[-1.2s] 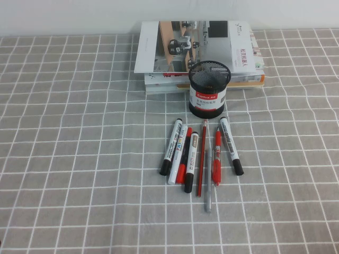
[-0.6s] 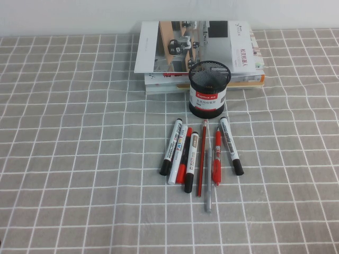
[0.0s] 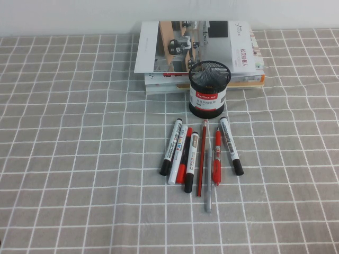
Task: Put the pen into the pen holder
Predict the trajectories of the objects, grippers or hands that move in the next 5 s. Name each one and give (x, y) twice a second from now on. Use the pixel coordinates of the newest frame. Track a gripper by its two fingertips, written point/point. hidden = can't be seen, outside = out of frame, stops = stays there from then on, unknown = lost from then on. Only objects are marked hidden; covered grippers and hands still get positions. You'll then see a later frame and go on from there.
white marker with black cap: (231, 147) (231, 147) (231, 147) (231, 147) (231, 147) (231, 147) (231, 147) (231, 147) (231, 147) (234, 146) (241, 139)
robot's right gripper: outside outside outside outside outside outside (335, 156)/(335, 156) (263, 126)/(268, 125) (236, 144)/(249, 140) (228, 153)/(241, 150) (234, 151)/(239, 150)

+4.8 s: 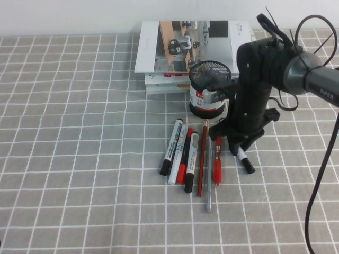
white marker with black cap: (237, 146) (248, 130) (245, 28) (223, 49) (205, 75) (215, 77) (208, 77) stops
robot's right gripper: (234, 152)/(240, 150) (246, 135)/(251, 134) (237, 32)/(242, 31) (210, 47)/(218, 45) (236, 7)/(237, 7) (311, 22)/(311, 22) outside outside outside outside outside

